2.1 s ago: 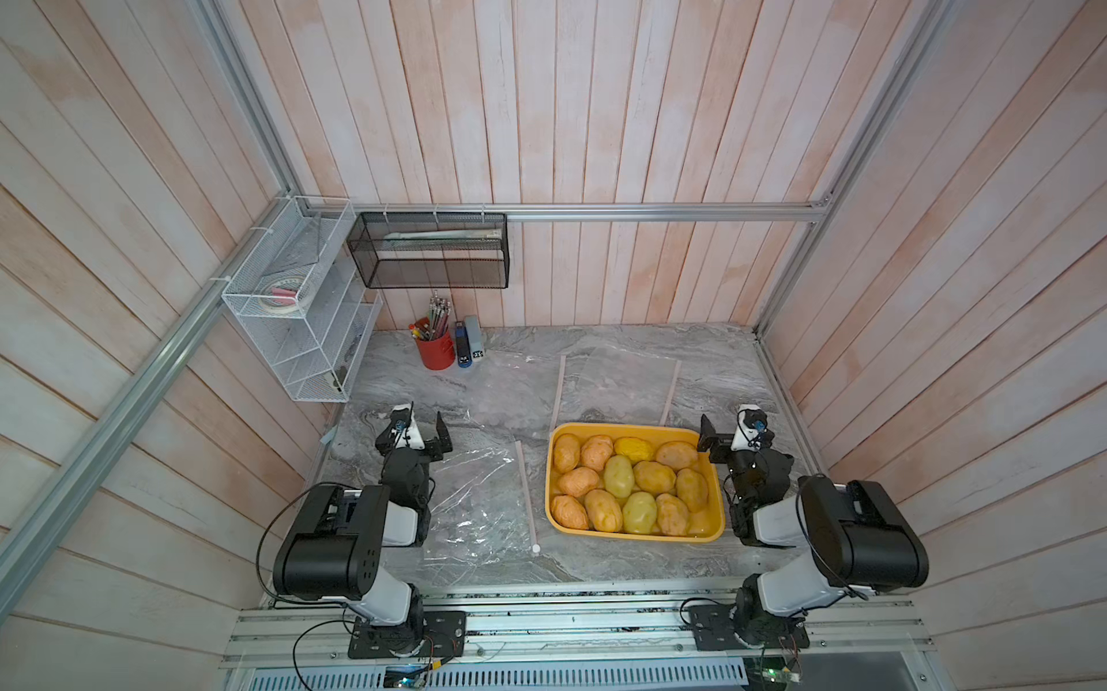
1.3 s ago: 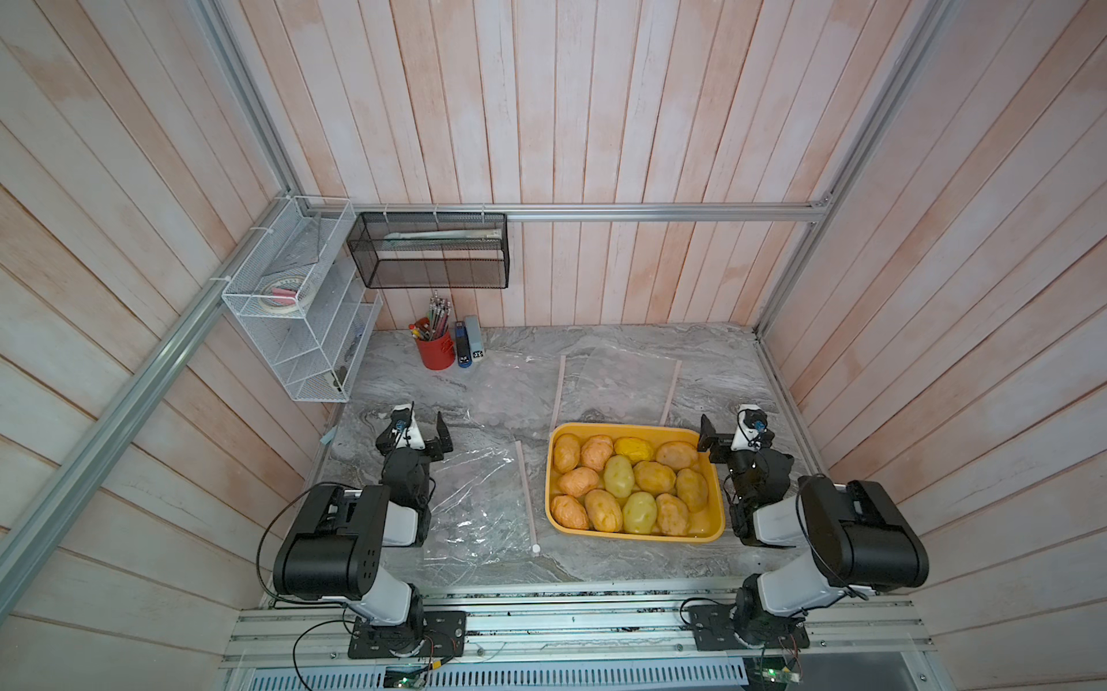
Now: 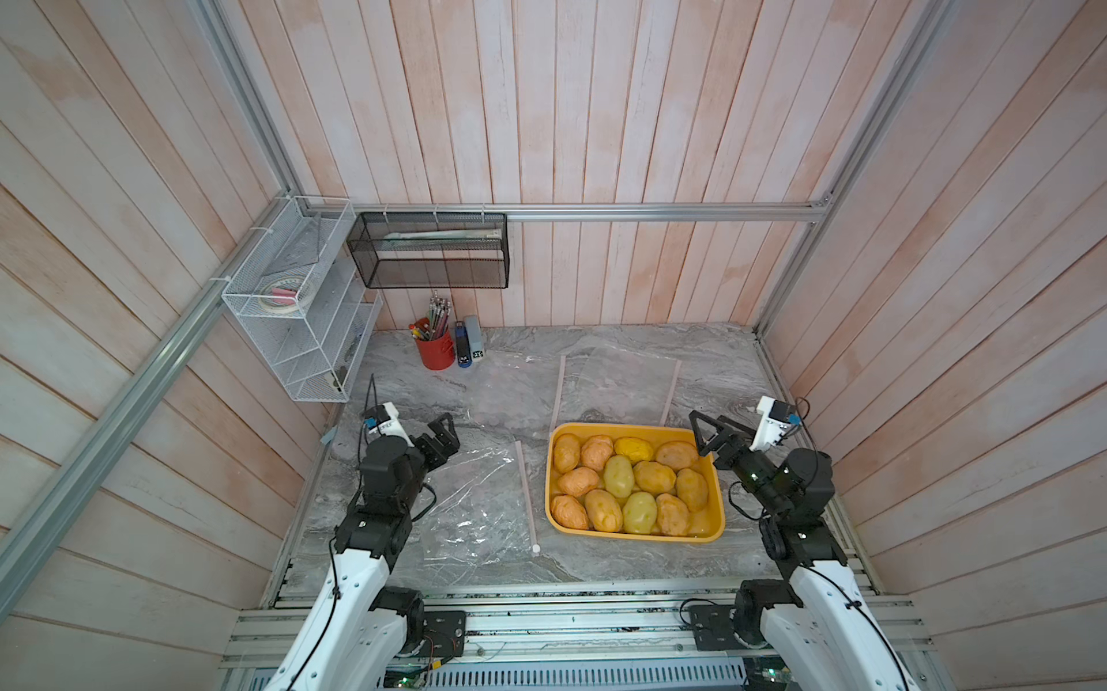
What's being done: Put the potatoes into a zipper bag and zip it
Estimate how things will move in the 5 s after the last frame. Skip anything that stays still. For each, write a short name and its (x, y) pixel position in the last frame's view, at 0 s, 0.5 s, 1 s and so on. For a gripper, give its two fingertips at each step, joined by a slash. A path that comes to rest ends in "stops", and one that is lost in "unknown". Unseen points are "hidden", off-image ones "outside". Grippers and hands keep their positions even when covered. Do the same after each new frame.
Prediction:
clear zipper bag: (477, 504) (477, 504) (477, 504) (477, 504) (479, 500) (481, 495) (485, 492) (491, 491) (493, 491) (497, 489) (502, 487)
robot's left gripper: (416, 437)/(451, 417) (489, 480)/(526, 473) (495, 488)/(526, 483) (498, 485)/(530, 480) (509, 483)/(520, 481) (515, 472)/(516, 472) (528, 462)/(528, 462) (531, 464)/(532, 464) (532, 463)/(532, 463) (529, 462)/(529, 462) (523, 467)/(544, 467)
robot's right gripper: (693, 413)/(718, 418) (632, 444)/(651, 446) (633, 444)/(655, 446) (632, 447)/(654, 448) (633, 447)/(654, 449) (633, 446)/(654, 447) (584, 467)/(603, 464) (548, 465)/(565, 461) (531, 463)/(544, 460) (539, 458)/(539, 458) (541, 457)/(541, 457)

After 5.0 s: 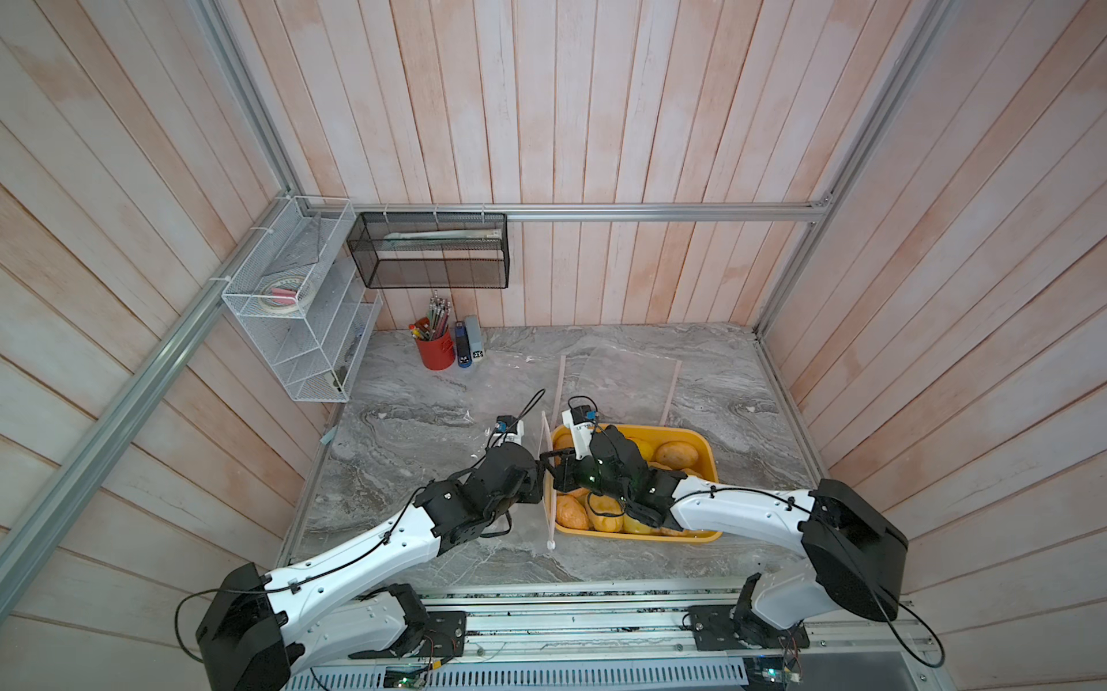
clear zipper bag: (502, 487) (501, 487) (500, 483) (501, 473) (497, 472) (493, 471) (490, 470) (488, 470) (488, 470) (488, 470) (501, 467)
robot's left gripper: (523, 467)/(544, 467) (532, 470)/(539, 470) (513, 453)/(514, 453) (504, 453)/(505, 453) (508, 453)/(508, 453) (498, 457)/(498, 457) (494, 453)/(494, 453) (497, 451)/(497, 451) (498, 451)/(499, 451) (505, 452)/(505, 452) (519, 453)/(519, 453)
robot's right gripper: (541, 457)/(541, 457) (543, 457)/(544, 456) (551, 456)/(552, 456) (549, 464)/(556, 463) (545, 468)/(562, 465) (552, 462)/(577, 457) (571, 456)/(595, 455) (558, 450)/(583, 448) (554, 448)/(575, 446) (563, 451)/(583, 450) (577, 451)/(595, 449)

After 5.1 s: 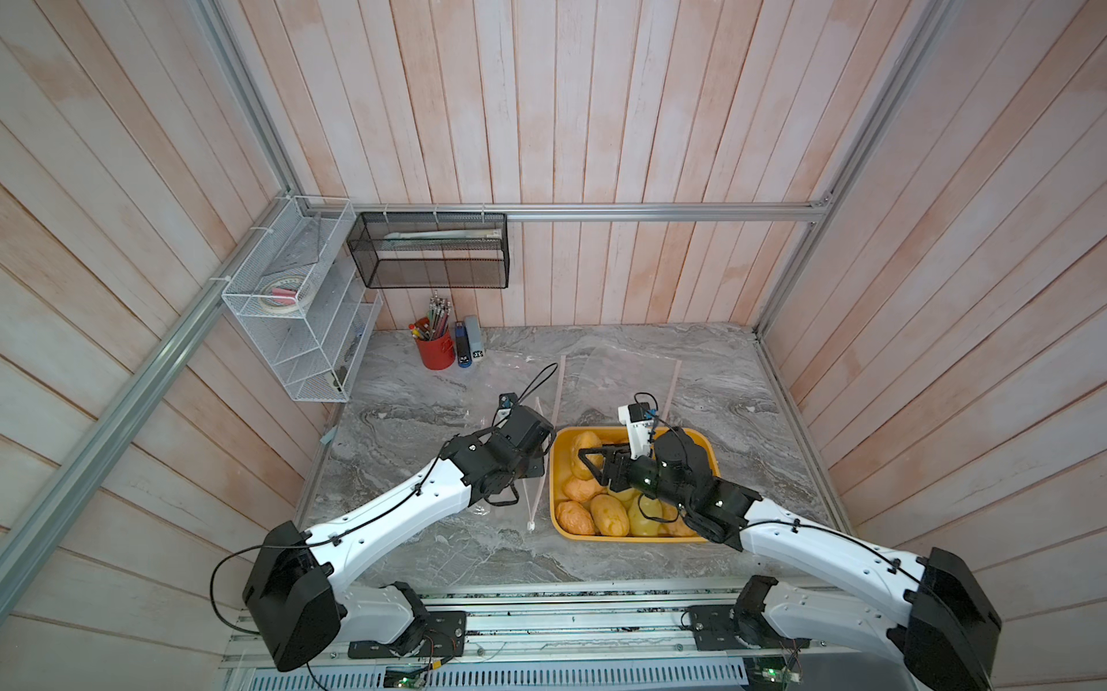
clear zipper bag: (503, 466) (522, 461) (530, 459) (534, 458) (524, 458) stops
orange-brown potato: (586, 447) (574, 447) hidden hidden hidden (498, 465) stops
robot's left gripper: (525, 453)/(526, 453) (545, 444)/(546, 444) (546, 441)/(547, 441) (552, 427)/(553, 427) (530, 429)/(530, 429) stops
robot's right gripper: (580, 452)/(596, 449) (570, 456)/(581, 450) (557, 445)/(571, 441) (556, 442)/(573, 440) (549, 444)/(567, 440) (544, 440)/(569, 434) (603, 442)/(629, 443) (609, 484)/(636, 484) (608, 482)/(638, 482) (606, 477)/(632, 477) (608, 460)/(634, 460)

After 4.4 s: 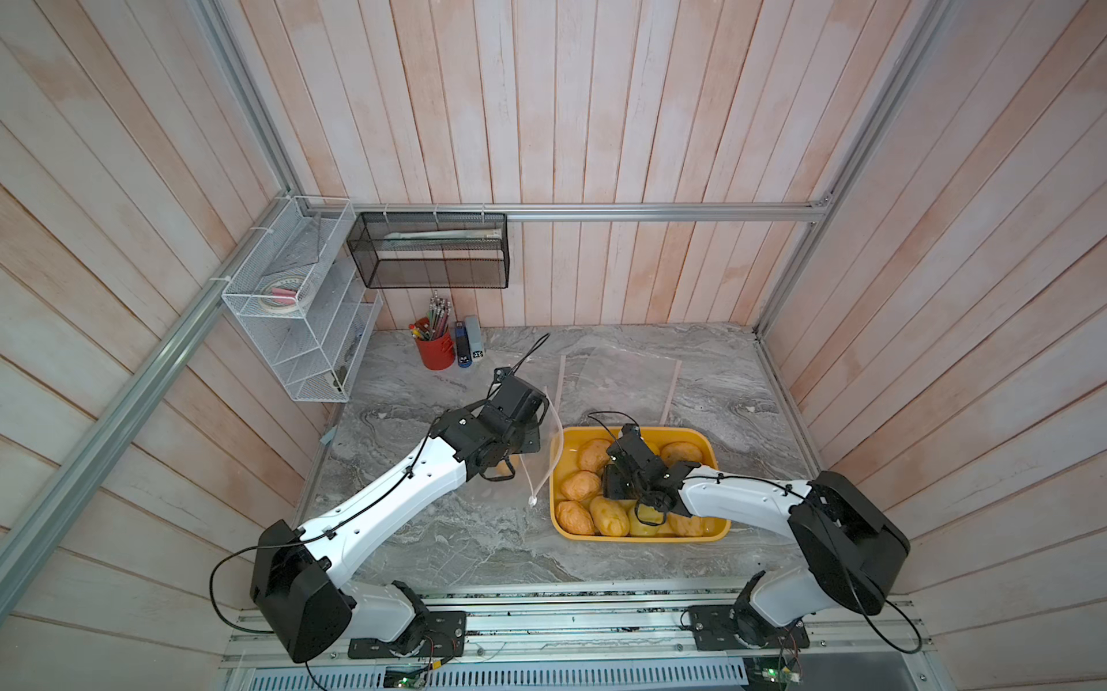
green-yellow potato: hidden hidden (571, 439) (552, 446) (539, 452) (536, 460) stops
robot's right gripper: (604, 478)/(630, 478) (612, 464)/(638, 465) (561, 446)/(586, 441) (534, 453)/(558, 448) (530, 451)/(555, 446) (528, 446)/(566, 438) (569, 438)/(606, 433) (637, 467)/(673, 472) (647, 478)/(687, 486) (640, 480)/(678, 488) (630, 469)/(671, 477)

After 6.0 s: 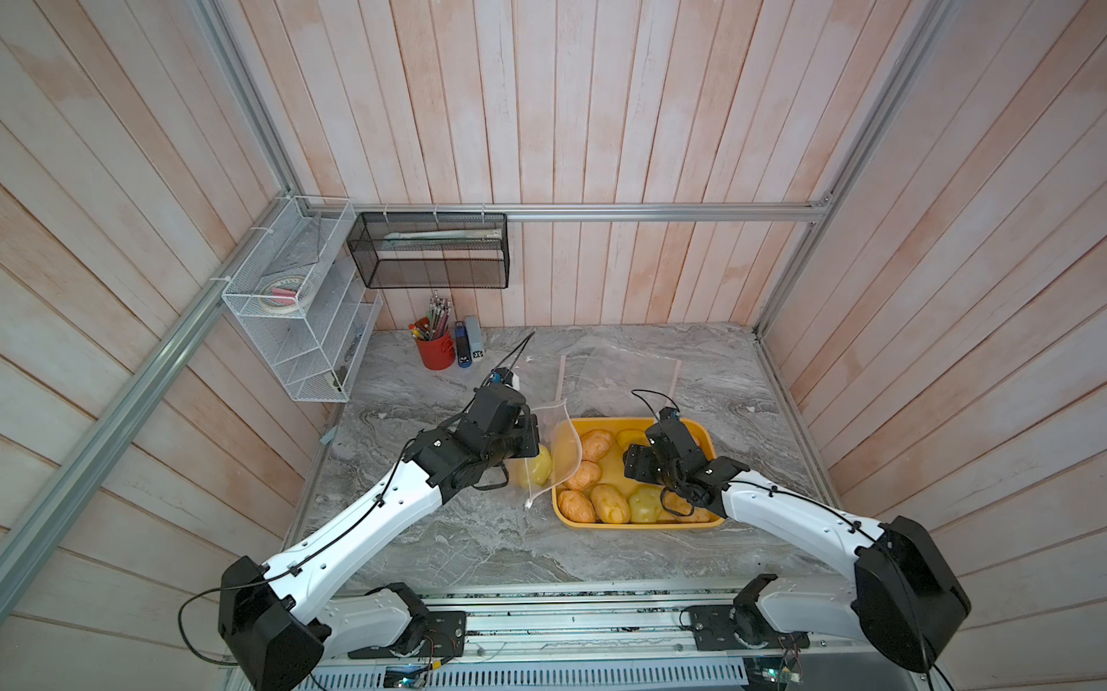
green-yellow potato: (645, 504) (645, 504) (645, 504) (645, 504) (645, 504) (640, 495) (605, 466) (571, 437) (560, 444) (549, 452) (540, 460)
golden-brown potato: (638, 458) (633, 462) (628, 466) (625, 469) (622, 471) (621, 472) hidden hidden hidden hidden hidden
robot's right gripper: (626, 456)/(659, 462) (617, 458)/(658, 463) (636, 477)/(676, 481) (634, 508)/(669, 509) (631, 507)/(664, 508) (635, 497)/(668, 499) (623, 457)/(656, 459) (549, 448)/(581, 443) (541, 452)/(573, 445) stops

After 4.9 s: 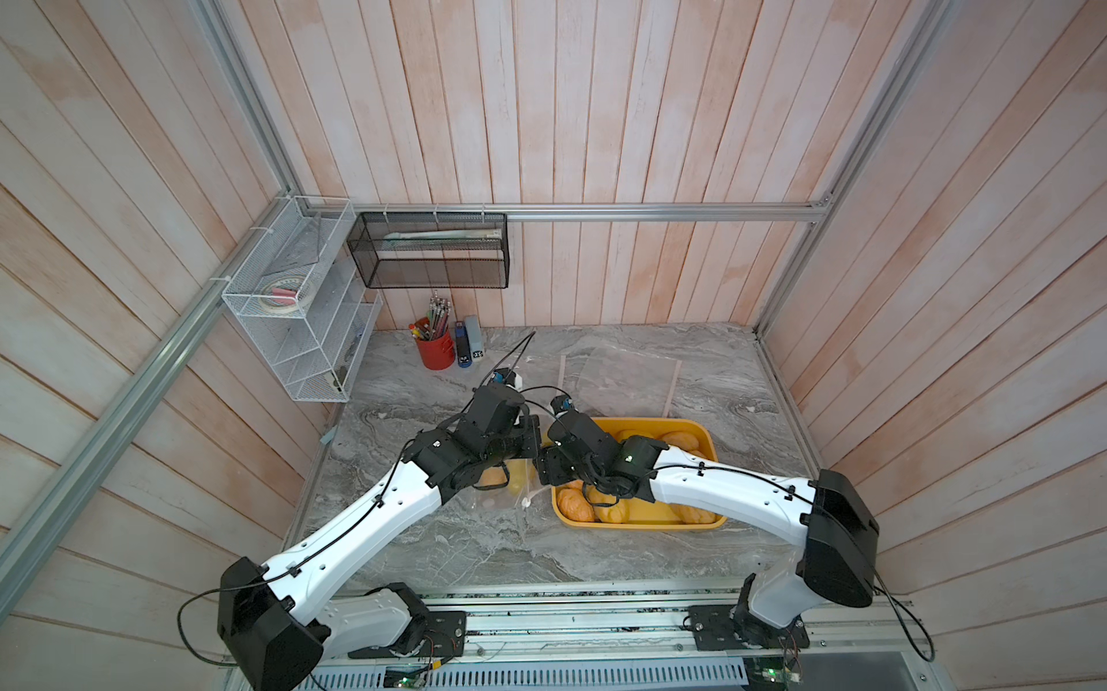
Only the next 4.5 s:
golden-brown potato: hidden hidden hidden (619, 472) (619, 472) (619, 469) (621, 452) (577, 451) (549, 444) (549, 438)
robot's right gripper: (534, 459)/(566, 450) (532, 457)/(572, 446) (550, 446)/(593, 436) (615, 464)/(654, 466) (605, 479)/(639, 480) (607, 472)/(635, 473) (614, 458)/(641, 459) (563, 465)/(591, 459) (529, 460)/(557, 453) (536, 436)/(564, 433)

